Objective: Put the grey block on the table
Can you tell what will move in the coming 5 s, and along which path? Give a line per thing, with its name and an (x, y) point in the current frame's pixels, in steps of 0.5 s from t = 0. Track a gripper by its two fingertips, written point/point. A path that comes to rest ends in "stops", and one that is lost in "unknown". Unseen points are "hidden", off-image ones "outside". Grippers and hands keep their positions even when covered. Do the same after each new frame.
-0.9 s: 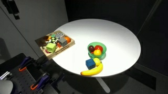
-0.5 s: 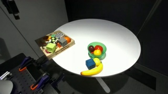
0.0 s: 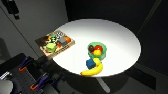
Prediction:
gripper: (17, 20)/(11, 14) (20, 19)/(14, 13) (33, 17)/(27, 13) (46, 23)/(41, 18) (53, 26)/(48, 22) (59, 31)/(55, 27) (62, 36)/(58, 32) (63, 39)/(59, 35) (63, 42)/(60, 38) (63, 43)/(60, 39) (63, 43)/(61, 40)

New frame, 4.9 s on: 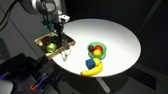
grey block: (63, 42) (62, 39) (64, 38) (65, 41) (68, 50) (70, 61) (71, 64) stops
gripper: (63, 43)/(61, 40) (62, 40)/(60, 37) (62, 39)/(61, 36) (64, 41)/(63, 38) (66, 44)/(64, 41) (65, 43)/(63, 38) (62, 36)/(60, 32) (56, 29)/(53, 25) (42, 24)/(39, 21) (33, 19)/(29, 16) (30, 12)/(25, 10)

